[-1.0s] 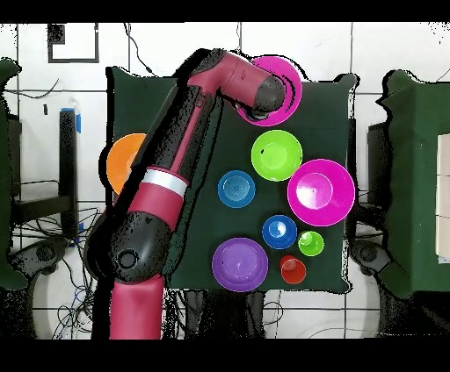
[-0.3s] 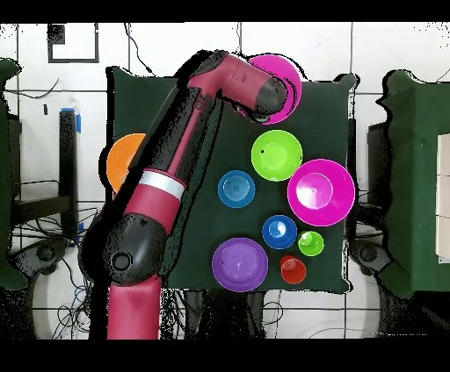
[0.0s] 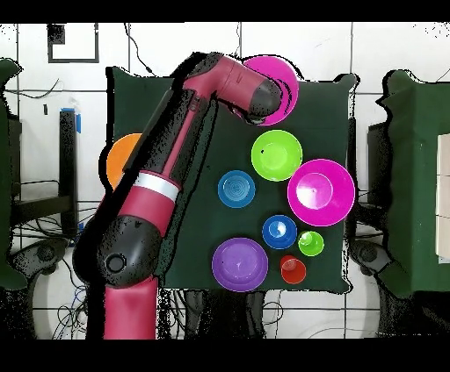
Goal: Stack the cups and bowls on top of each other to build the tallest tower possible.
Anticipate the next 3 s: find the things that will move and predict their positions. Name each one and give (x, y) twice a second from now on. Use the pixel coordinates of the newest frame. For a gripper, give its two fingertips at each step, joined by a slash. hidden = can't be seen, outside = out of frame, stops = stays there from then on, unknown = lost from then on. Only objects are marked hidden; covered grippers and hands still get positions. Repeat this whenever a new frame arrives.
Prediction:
large pink bowl: (264, 91) (257, 92) (248, 94) (244, 96) stops
robot gripper: (245, 117)/(257, 121) (241, 119)/(252, 123) (235, 123)/(247, 128) (233, 129)/(245, 134) (231, 137)/(243, 142) (230, 141)/(242, 146) (229, 142)/(241, 147)

